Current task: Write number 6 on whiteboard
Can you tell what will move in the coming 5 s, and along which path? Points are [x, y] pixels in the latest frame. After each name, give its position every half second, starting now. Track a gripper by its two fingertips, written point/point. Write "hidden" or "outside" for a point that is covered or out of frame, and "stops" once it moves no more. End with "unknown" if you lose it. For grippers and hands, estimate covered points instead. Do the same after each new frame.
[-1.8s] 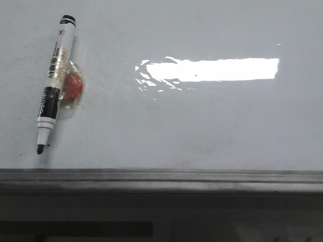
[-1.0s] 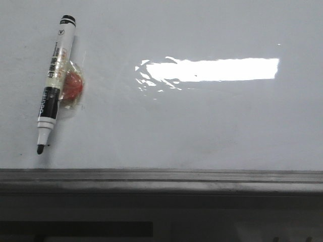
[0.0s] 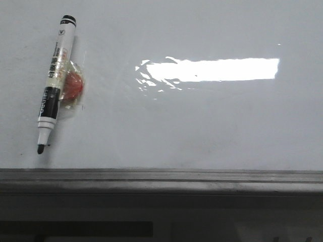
black and white marker with taped red magnet: [57, 84] [57, 84] [57, 84] [57, 84] [57, 84] [57, 84] [57, 84] [58, 84] [58, 84] [89, 63] [102, 66]
left gripper: outside outside outside outside outside outside [64, 94]/[57, 85] [80, 107]/[70, 98] [66, 108]/[59, 98] [90, 97]/[79, 82] [100, 106]/[85, 83]

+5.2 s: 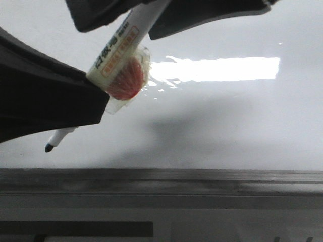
black and white marker with taped red magnet: [107, 68] [102, 75] [133, 31] [155, 37] [156, 100] [143, 42] [102, 24] [86, 32] [78, 35] [59, 58] [31, 88]
left gripper: [104, 109]/[88, 83] [106, 108]/[88, 75] outside outside outside outside outside [85, 87]/[66, 62] [84, 87]/[64, 62] [66, 101]/[51, 85] [45, 119]/[31, 112]
right gripper: [78, 24]/[151, 34] [88, 35]/[133, 40] outside outside [151, 73]/[177, 78] [149, 19]/[174, 26] outside outside outside [98, 0]/[130, 7] [121, 0]/[137, 9]

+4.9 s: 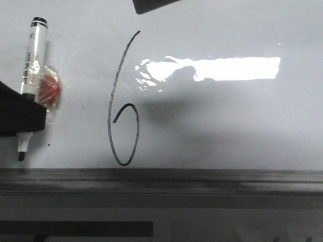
black and white marker with taped red magnet: [32, 88] [27, 88] [28, 89] [28, 89] [28, 89] [28, 89] [28, 89] [28, 89] [28, 89] [26, 89] [25, 89]
left gripper: [45, 119]/[31, 112] [46, 122]/[31, 114] [24, 76]/[20, 67] outside outside outside outside outside outside outside outside

